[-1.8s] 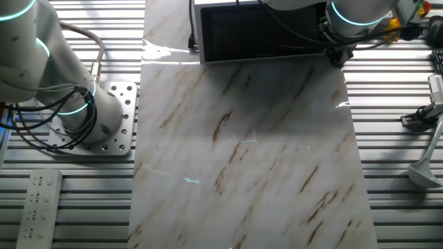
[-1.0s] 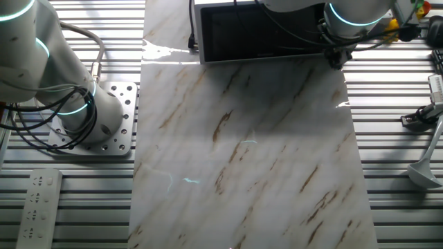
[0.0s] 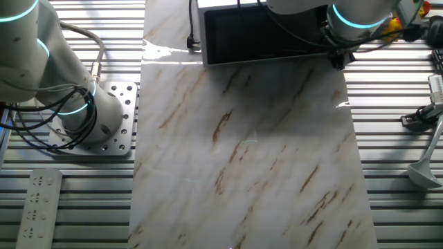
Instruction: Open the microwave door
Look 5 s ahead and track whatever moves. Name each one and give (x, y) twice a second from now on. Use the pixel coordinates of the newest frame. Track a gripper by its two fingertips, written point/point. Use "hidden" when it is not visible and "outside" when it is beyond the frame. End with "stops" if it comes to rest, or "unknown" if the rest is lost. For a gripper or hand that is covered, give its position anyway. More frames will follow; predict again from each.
gripper: (325, 46)/(332, 63) (326, 43)/(332, 59) (324, 50)/(333, 68) (324, 56)/(331, 70) (326, 43)/(334, 63) (326, 43)/(334, 61) (323, 57)/(329, 71) (326, 52)/(332, 66) (327, 41)/(335, 60) stops

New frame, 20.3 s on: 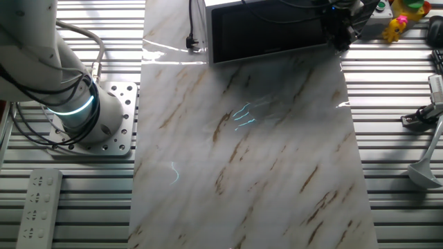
gripper: (329, 44)/(336, 51) (329, 44)/(336, 51) (331, 44)/(335, 48) (336, 47)/(336, 47) stops

